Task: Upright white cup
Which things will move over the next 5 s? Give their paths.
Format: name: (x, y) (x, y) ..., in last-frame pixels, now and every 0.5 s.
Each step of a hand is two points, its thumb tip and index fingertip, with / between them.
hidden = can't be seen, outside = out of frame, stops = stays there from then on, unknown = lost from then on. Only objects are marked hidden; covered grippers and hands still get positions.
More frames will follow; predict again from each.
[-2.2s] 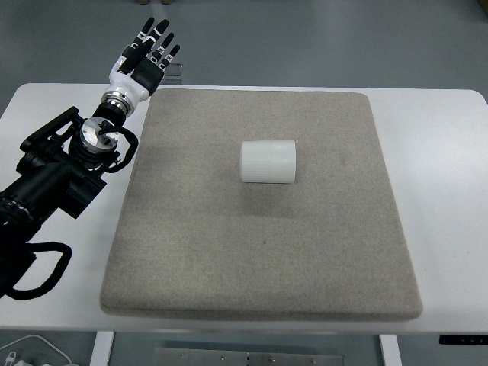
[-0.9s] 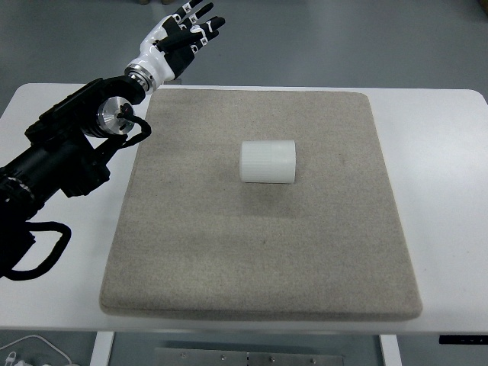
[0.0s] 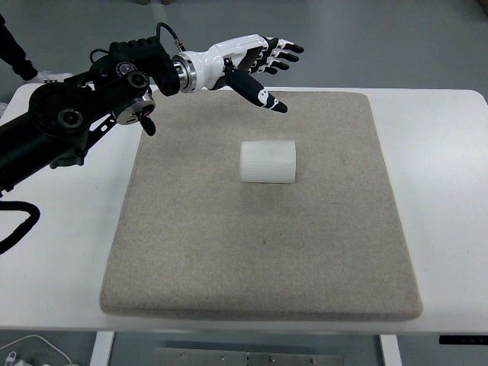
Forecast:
white cup: (268, 162) (268, 162) (268, 162) (268, 162) (268, 162) (268, 163) (268, 165) (268, 163) (267, 143) (265, 111) (245, 45)
black and white robot hand: (285, 110)/(302, 50) (263, 151)/(293, 101) (262, 166)/(295, 118) (266, 175)/(298, 130) (267, 179)/(298, 135) (266, 184)/(297, 142) (266, 185)/(296, 147) (268, 183)/(296, 147) (268, 162)/(293, 124) (268, 130)/(287, 87) (248, 60)/(252, 7)

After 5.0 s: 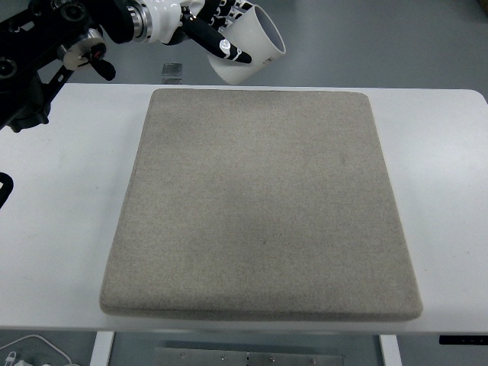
white cup: (246, 45) (227, 41) (203, 58) (178, 49) (187, 57) (189, 80) (187, 104) (189, 114) (198, 124) (208, 126) (208, 129)
black and white robot hand: (249, 60)/(253, 7) (226, 47)/(217, 2) (198, 67)/(183, 26) (176, 62)/(151, 21) (185, 71)/(163, 26) (187, 94)/(169, 47) (185, 117)/(169, 72) (187, 126)/(172, 83) (197, 135)/(183, 92) (209, 137)/(194, 96) (210, 138)/(196, 96)

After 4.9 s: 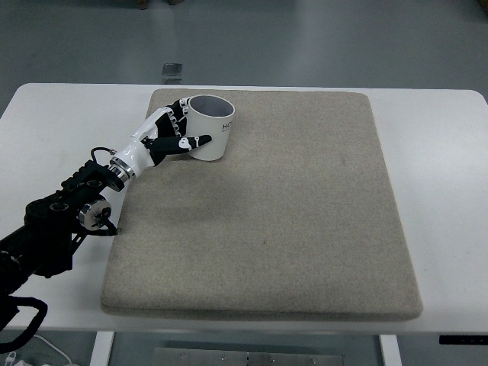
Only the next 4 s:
white cup: (209, 127) (204, 134) (201, 136) (200, 137) stops
black and white robot hand: (210, 138)/(195, 98) (210, 138)/(200, 91) (209, 135)/(199, 86) (207, 125)/(197, 75) (202, 104)/(190, 51) (182, 55)/(163, 11) (151, 16)/(119, 1) (140, 27)/(120, 13) (154, 42)/(140, 39)

